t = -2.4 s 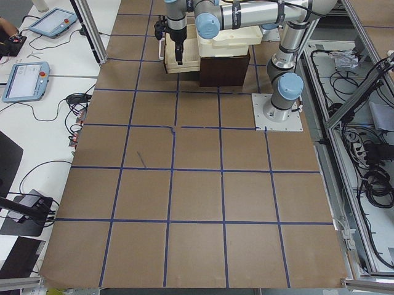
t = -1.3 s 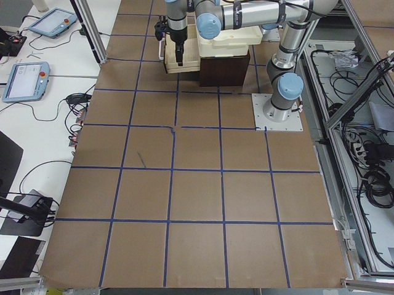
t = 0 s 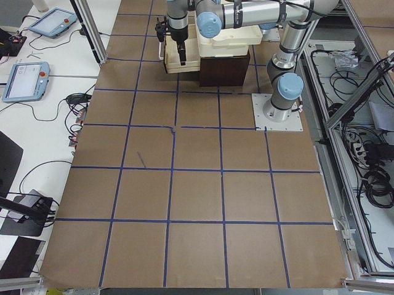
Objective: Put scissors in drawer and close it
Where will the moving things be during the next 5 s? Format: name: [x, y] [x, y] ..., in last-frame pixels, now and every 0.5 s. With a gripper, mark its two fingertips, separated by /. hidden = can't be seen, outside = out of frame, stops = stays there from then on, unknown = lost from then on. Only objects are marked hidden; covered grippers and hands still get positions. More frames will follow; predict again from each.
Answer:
robot's right gripper: outside outside outside outside outside [178, 0]/outside [181, 5]/[169, 5] [179, 6]/[170, 5] [176, 7]/[172, 6] [173, 0]/outside outside

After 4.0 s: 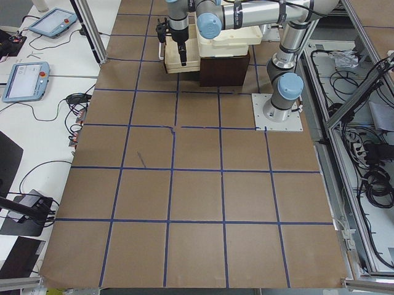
orange-handled scissors: hidden hidden [164, 2] hidden hidden [177, 38] [178, 41] [181, 46] [182, 49] [182, 51] [182, 53]
robot's right gripper: [176, 7]/[172, 6] [173, 0]/outside outside [168, 5]/[163, 5] [176, 22]/[171, 21] [179, 33]/[174, 33] [182, 41]/[177, 41] [183, 45]/[178, 45] [183, 47]/[178, 47] stops

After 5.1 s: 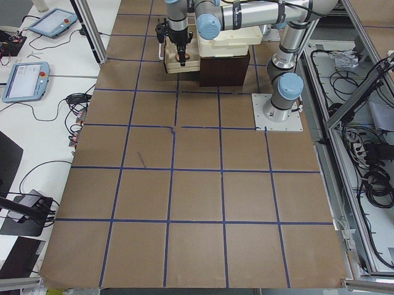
robot's right gripper: [185, 48]/[179, 48] [184, 38]/[170, 36] [179, 17]/[167, 10] outside outside outside outside outside outside outside outside

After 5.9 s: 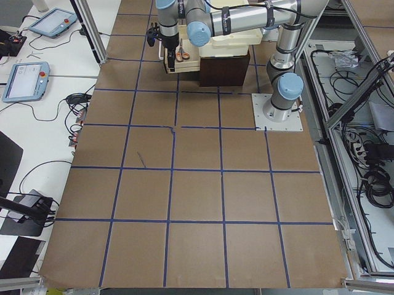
orange-handled scissors: [182, 53] [182, 53] [182, 53] [182, 53] [183, 53] [183, 53] [187, 53] [191, 53] [196, 52] hidden hidden
wooden drawer with white handle: [182, 49] [182, 49] [182, 49] [182, 49] [183, 49] [184, 49] [187, 49] [192, 49] [197, 49] [203, 49] [207, 48]
robot's left gripper: [174, 72]/[175, 59] [159, 66]/[161, 51] [149, 74]/[150, 60] [151, 77]/[151, 63] [160, 76]/[158, 61] [166, 75]/[164, 60] [171, 73]/[169, 59] [176, 72]/[172, 57] [182, 70]/[179, 55] [187, 70]/[183, 56] [194, 67]/[190, 53]

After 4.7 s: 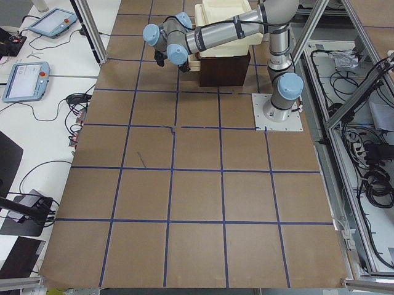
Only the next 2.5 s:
wooden drawer with white handle: [204, 49] [208, 48] [212, 48] stops
robot's left gripper: [189, 69]/[185, 55] [197, 66]/[193, 52] [202, 64]/[198, 50] [192, 65]/[189, 51] [173, 67]/[173, 54] [172, 63]/[173, 50]

